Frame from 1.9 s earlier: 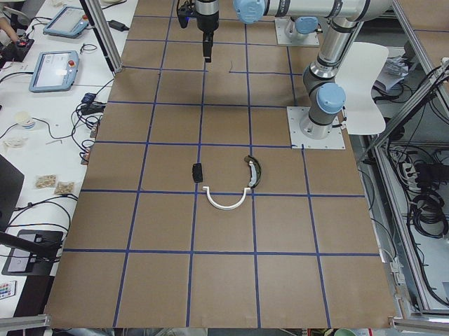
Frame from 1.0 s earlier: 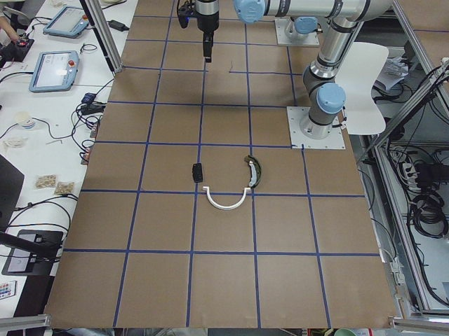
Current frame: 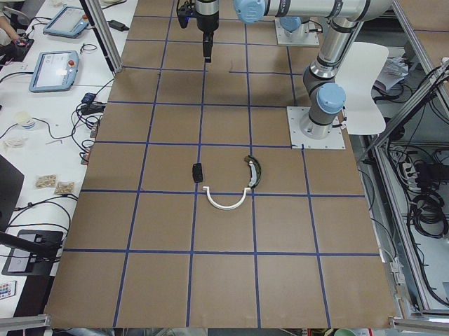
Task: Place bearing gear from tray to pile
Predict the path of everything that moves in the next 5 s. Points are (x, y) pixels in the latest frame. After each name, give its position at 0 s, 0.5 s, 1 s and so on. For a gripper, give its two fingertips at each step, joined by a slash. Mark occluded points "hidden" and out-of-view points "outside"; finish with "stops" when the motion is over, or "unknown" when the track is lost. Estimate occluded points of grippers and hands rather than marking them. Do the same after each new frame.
robot's right gripper: outside outside outside outside outside outside outside outside outside outside (209, 6)/(206, 5)

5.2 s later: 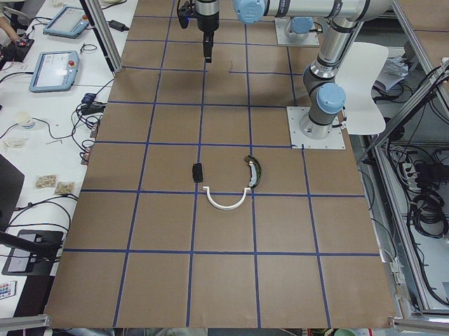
small black bearing gear: hidden hidden (219, 60) (221, 69) (222, 76) stops
robot's left gripper: (209, 63)/(211, 47) (209, 63)/(211, 47) (209, 63)/(211, 47) (209, 63)/(211, 47) (210, 63)/(211, 48) (217, 62)/(220, 47) (215, 61)/(220, 48) (208, 70)/(211, 57) (213, 74)/(215, 62) (218, 78)/(218, 67) (220, 82)/(220, 71)
robot's right gripper: (206, 19)/(204, 17) (214, 46)/(212, 43) (222, 67)/(220, 65) (224, 76)/(222, 73) (217, 60)/(214, 51) (208, 25)/(210, 17) (214, 3)/outside outside outside outside outside

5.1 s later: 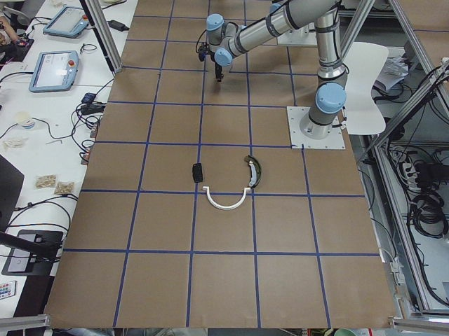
small black bearing gear: (222, 76) (222, 76) (222, 76) (222, 76) hidden hidden hidden (212, 100) (211, 130) (210, 154) (212, 161)
robot's left gripper: (220, 82)/(220, 71) (220, 84)/(221, 73) (221, 83)/(221, 74) (221, 83)/(222, 75) (222, 82)/(222, 75) (221, 80)/(221, 77) (216, 81)/(217, 78) (211, 105)/(213, 102) (212, 144)/(215, 140) (212, 157)/(215, 153) (207, 157)/(215, 144)
robot's right gripper: outside outside outside outside outside (211, 14)/(212, 12) (207, 30)/(209, 28) (211, 50)/(213, 49) (220, 74)/(222, 72) (219, 77)/(224, 71) (206, 43)/(211, 36)

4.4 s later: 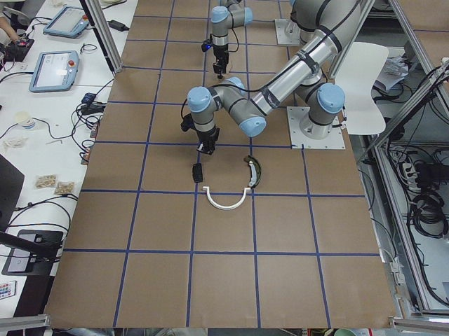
small black bearing gear: (210, 153) (212, 160) (214, 166) stops
small black bearing gear: (220, 77) hidden hidden hidden (220, 77) (220, 77) hidden hidden hidden hidden (203, 118)
robot's left gripper: (210, 155)/(213, 151) (210, 160)/(216, 149) (200, 127)/(208, 114) (204, 86)/(207, 73) (215, 74)/(215, 62) (218, 78)/(219, 67) (220, 82)/(221, 72) (221, 83)/(222, 75) (221, 81)/(222, 78) (211, 82)/(212, 79) (203, 110)/(205, 106)
robot's right gripper: (221, 79)/(225, 74) (207, 53)/(213, 46) (210, 14)/(214, 7) outside outside outside outside stops

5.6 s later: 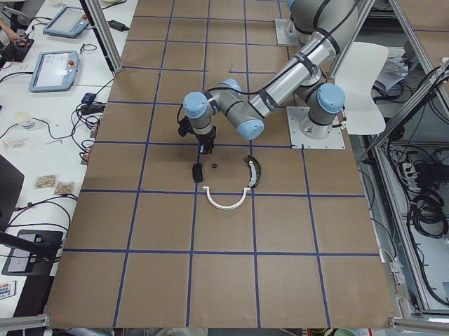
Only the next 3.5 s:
robot's left gripper: (210, 153)/(212, 148) (208, 154)/(210, 150) (212, 157)/(213, 153) (214, 160)/(216, 155) (210, 155)/(213, 144) (199, 102)/(203, 91) (198, 57)/(204, 44) (205, 52)/(209, 38)

